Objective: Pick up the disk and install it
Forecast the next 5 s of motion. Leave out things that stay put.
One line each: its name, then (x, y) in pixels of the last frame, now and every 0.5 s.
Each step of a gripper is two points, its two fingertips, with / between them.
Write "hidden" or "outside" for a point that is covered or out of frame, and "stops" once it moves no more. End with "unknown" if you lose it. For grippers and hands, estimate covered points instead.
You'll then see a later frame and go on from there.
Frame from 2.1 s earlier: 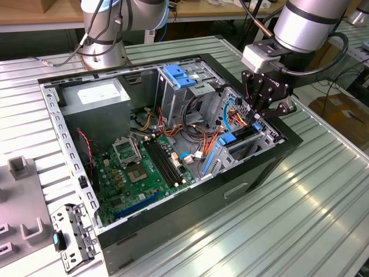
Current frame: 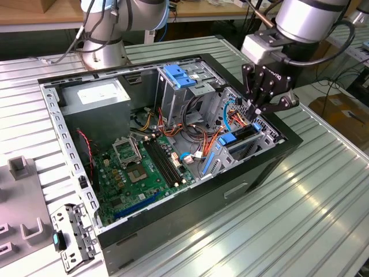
gripper: (251, 118)/(251, 118) (254, 111)/(254, 111) (250, 104)/(250, 104) (242, 97)/(242, 97) (238, 96)/(238, 96) (240, 98)/(241, 98) (237, 96)/(241, 99) (237, 95)/(241, 99) (236, 94)/(241, 97) (236, 95)/(240, 98) (237, 98)/(242, 101)

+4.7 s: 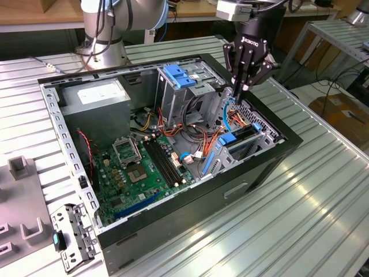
gripper: (237, 96)/(241, 99) (237, 99)/(242, 102) (237, 102)/(241, 105) (238, 104)/(240, 105) (238, 106)/(240, 107) (236, 108)/(238, 109) (237, 110)/(239, 111) (239, 113)/(241, 115) (240, 115)/(242, 117) stops

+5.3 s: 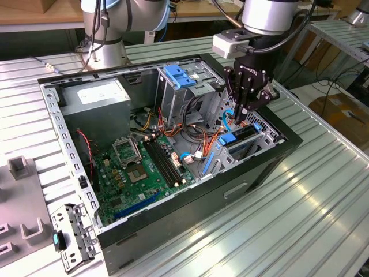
gripper: (239, 118)/(241, 120) (240, 119)/(241, 121) (242, 124)/(244, 126) (242, 125)/(244, 127) stops

